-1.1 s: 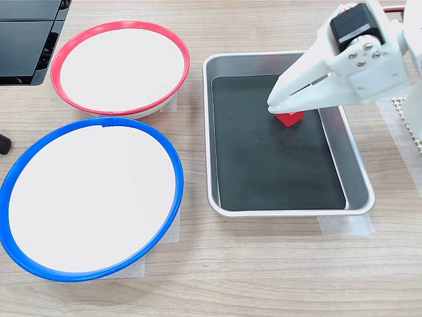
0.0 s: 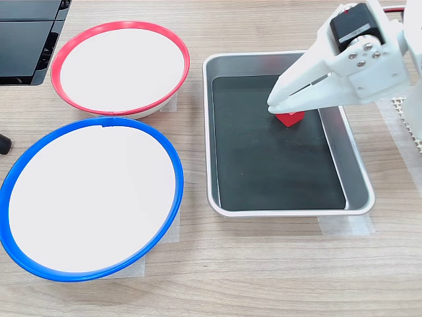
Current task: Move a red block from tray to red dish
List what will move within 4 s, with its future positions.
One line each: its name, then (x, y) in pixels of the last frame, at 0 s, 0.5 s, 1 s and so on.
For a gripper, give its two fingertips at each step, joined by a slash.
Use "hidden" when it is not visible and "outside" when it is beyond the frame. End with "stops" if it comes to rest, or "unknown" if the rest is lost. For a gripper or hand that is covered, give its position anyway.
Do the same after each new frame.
red block: (290, 111) (290, 111) (290, 111) (260, 92) (210, 59) (160, 27) (113, 71) (110, 85) (111, 87)
white robot gripper: (269, 110)/(268, 103) (271, 105)/(282, 93) (272, 99)/(296, 83) (243, 82)/(272, 66) (193, 57)/(223, 44) (144, 32)/(173, 22) (95, 65)/(133, 52) outside (256, 113)/(255, 106)

